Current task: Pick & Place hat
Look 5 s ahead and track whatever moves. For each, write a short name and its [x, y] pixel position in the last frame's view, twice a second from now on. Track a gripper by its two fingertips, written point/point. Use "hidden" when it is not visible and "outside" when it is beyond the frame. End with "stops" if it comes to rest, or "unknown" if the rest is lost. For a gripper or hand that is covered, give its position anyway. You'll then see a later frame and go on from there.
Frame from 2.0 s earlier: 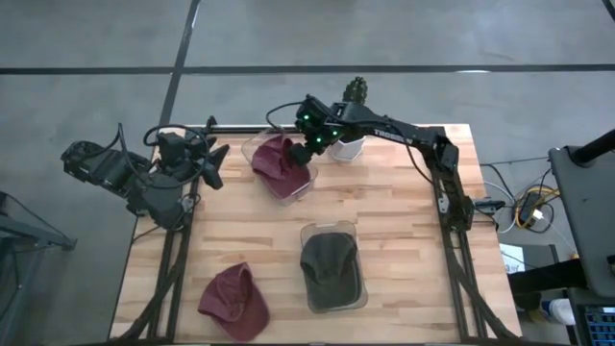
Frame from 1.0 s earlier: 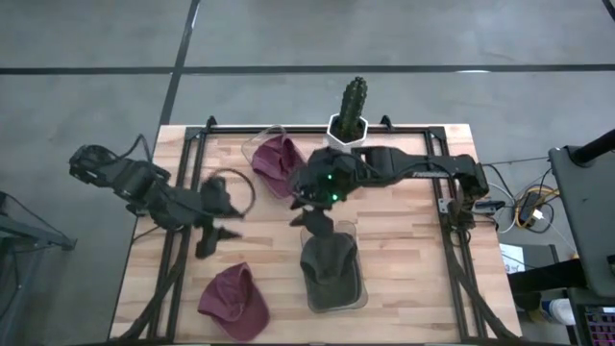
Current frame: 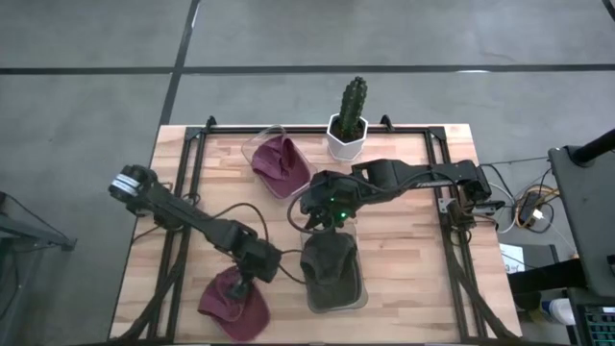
maroon baseball cap: [234, 302] [240, 301] [238, 275] [249, 245] [263, 228] [262, 233] [264, 228] [265, 195] [278, 161] [276, 165] [276, 169]
robot's left gripper: [261, 281]/[253, 293] [257, 283]/[256, 285] [243, 253]/[243, 253] [241, 216]/[241, 217] [248, 201]/[248, 201] [247, 205]/[247, 205] [253, 203]/[253, 204] [237, 123]/[243, 129] [227, 99]/[235, 105] stops
robot's right gripper: [307, 246]/[306, 232] [307, 246]/[306, 232] [306, 242]/[306, 227] [295, 228]/[296, 213] [283, 215]/[284, 206] [282, 206]/[283, 200] [284, 207]/[285, 204] [286, 184]/[286, 184] [297, 155]/[297, 155] [295, 163]/[300, 163] [285, 163]/[297, 155]

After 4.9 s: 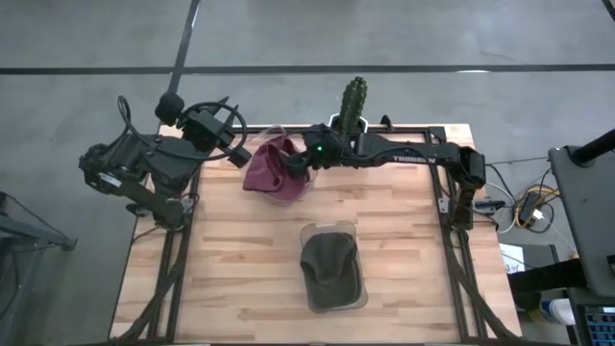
robot's left gripper: [228, 99]/[236, 105] [228, 99]/[236, 105] [230, 100]/[238, 106] [230, 100]/[238, 106] [230, 100]/[238, 106] [230, 101]/[238, 107] [232, 103]/[240, 109] [237, 106]/[244, 112] [253, 121]/[257, 126] [272, 154]/[272, 154] [270, 148]/[270, 148]
robot's right gripper: [286, 163]/[298, 157] [290, 167]/[297, 158] [291, 165]/[296, 160] [294, 148]/[294, 148] [299, 143]/[299, 143] [304, 156]/[304, 156] [299, 159]/[300, 158] [290, 162]/[298, 157] [282, 171]/[287, 165] [287, 174]/[287, 174] [314, 187]/[314, 187]

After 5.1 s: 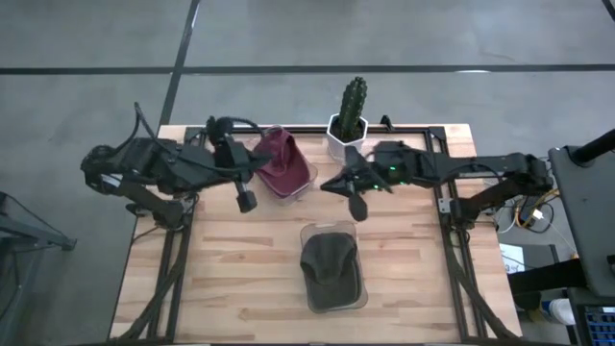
robot's left gripper: [273, 154]/[273, 154] [299, 180]/[299, 180] [305, 205]/[305, 205] [279, 211]/[279, 211] [264, 217]/[264, 217] [251, 215]/[251, 215] [247, 217]/[247, 217] [239, 213]/[239, 213] [238, 218]/[238, 218] stops
robot's right gripper: [319, 188]/[319, 188] [347, 192]/[347, 192] [355, 201]/[355, 201] [367, 204]/[367, 204] [382, 209]/[382, 209] [388, 210]/[388, 210] [390, 214]/[390, 214] stops

